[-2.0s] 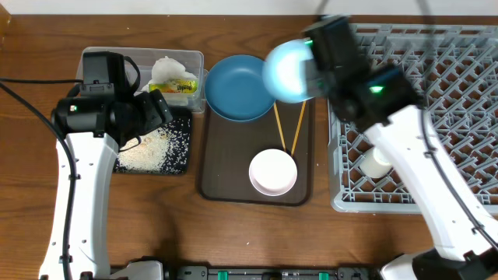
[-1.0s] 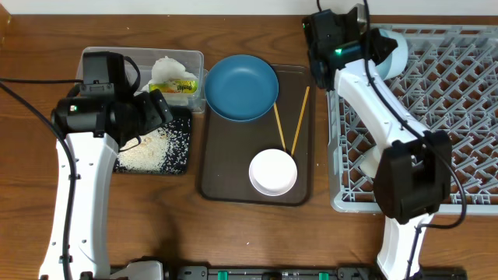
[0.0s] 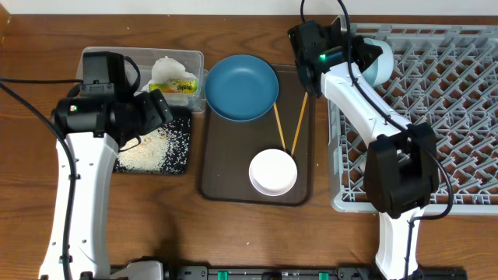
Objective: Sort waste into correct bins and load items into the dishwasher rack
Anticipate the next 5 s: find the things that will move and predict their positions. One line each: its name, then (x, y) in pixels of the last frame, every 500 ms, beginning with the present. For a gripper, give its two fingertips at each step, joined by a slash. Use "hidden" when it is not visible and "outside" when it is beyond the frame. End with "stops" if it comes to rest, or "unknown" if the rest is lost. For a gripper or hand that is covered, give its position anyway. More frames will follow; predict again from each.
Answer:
light blue bowl: (375, 62) (376, 63) (379, 65) (382, 65) (378, 67) (352, 86) (352, 91) stops
robot's right gripper: (380, 50)/(380, 50) (381, 52)/(381, 52) (386, 53)/(386, 53) (388, 53)/(388, 53) (371, 59)/(377, 53) (343, 67)/(358, 53) (296, 85)/(320, 71) (277, 159)/(289, 153) (281, 173)/(286, 171) (285, 149)/(298, 144) (296, 164)/(303, 161)

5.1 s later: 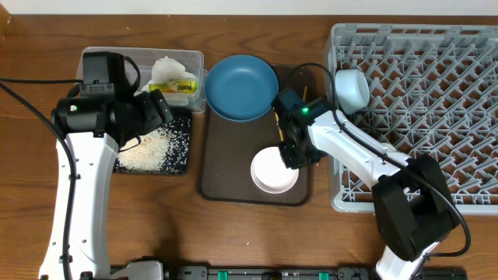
pale pink bowl: (274, 170) (275, 170) (285, 136) (385, 62) (421, 38) (409, 46) (393, 53) (382, 59) hidden (370, 67) (370, 67)
robot's right gripper: (295, 162)/(300, 161) (295, 166)/(295, 166) (310, 128)/(310, 128) (431, 70)/(431, 70) (431, 34)/(431, 34) (418, 45)/(418, 45) (397, 49)/(400, 47) (377, 53)/(393, 44) (372, 35)/(401, 27) (284, 61)/(304, 59) (268, 95)/(278, 95)

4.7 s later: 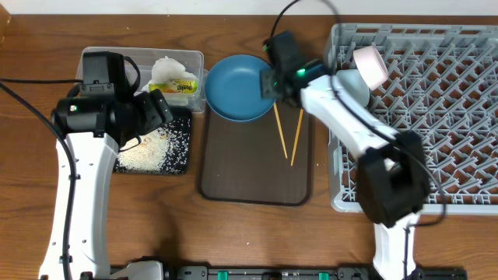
dark blue plate: (241, 88) (241, 88) (238, 100) (247, 96) (321, 81) (394, 66) (467, 51) (458, 52) (449, 53) (453, 56) (432, 66)
robot's right gripper: (264, 87)/(282, 85) (269, 96)/(279, 96) (275, 100)/(275, 100) (286, 83)/(286, 83) (477, 13)/(477, 13) outside (489, 27)/(489, 27) (469, 29)/(469, 29) (467, 36)/(467, 36) (473, 43)/(473, 43) (411, 67)/(448, 56)

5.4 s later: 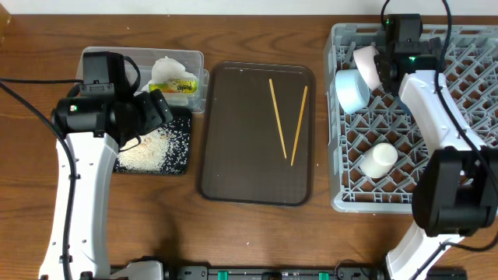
dark blue plate: (415, 80) (401, 80) stops
wooden chopstick: (278, 118) (278, 118) (278, 118) (278, 118) (278, 118) (277, 119) (312, 96) (346, 73) (368, 95) (385, 129) (396, 149)
robot's right gripper: (396, 61)/(438, 50) (388, 31)/(438, 26) (339, 52)/(380, 48) (279, 87)/(306, 82) (269, 119)/(284, 118) (279, 125)/(279, 125) (282, 126)/(282, 126) (335, 82)/(335, 82) (385, 105)/(385, 105) (394, 132)/(394, 135) (379, 91)/(391, 109)

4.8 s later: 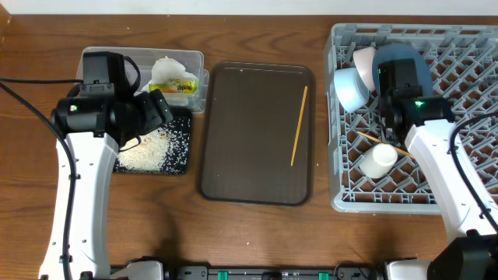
wooden chopstick: (299, 126) (299, 126) (299, 126) (299, 126) (296, 126) (296, 128) (342, 93) (394, 86) (422, 121) (423, 133) (425, 145)
robot's right gripper: (395, 106)/(397, 126) (322, 83)/(358, 97) (282, 124)/(315, 126) (286, 134)/(297, 134) (293, 138)/(296, 138) (296, 140)/(296, 140) (298, 89)/(298, 89) (388, 109)/(388, 109) (388, 127)/(388, 127) (383, 118)/(382, 130) (354, 95)/(381, 108)

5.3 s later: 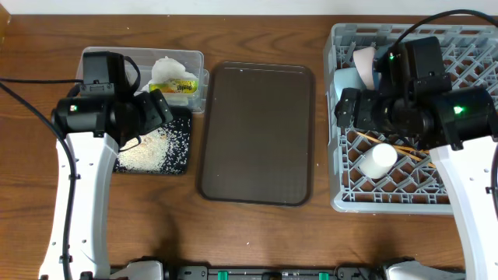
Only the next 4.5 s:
robot's left gripper: (133, 128)/(167, 111) (133, 128)/(167, 111) (133, 128)/(167, 110) (133, 128)/(167, 110) (133, 128)/(167, 111) (133, 128)/(167, 111) (132, 120)/(168, 104) (148, 132)/(186, 135) (152, 158)/(189, 162) (149, 156)/(187, 160)
robot's right gripper: (337, 110)/(381, 117) (335, 96)/(376, 92) (345, 141)/(386, 134) (352, 166)/(392, 161) (356, 162)/(399, 157) stops

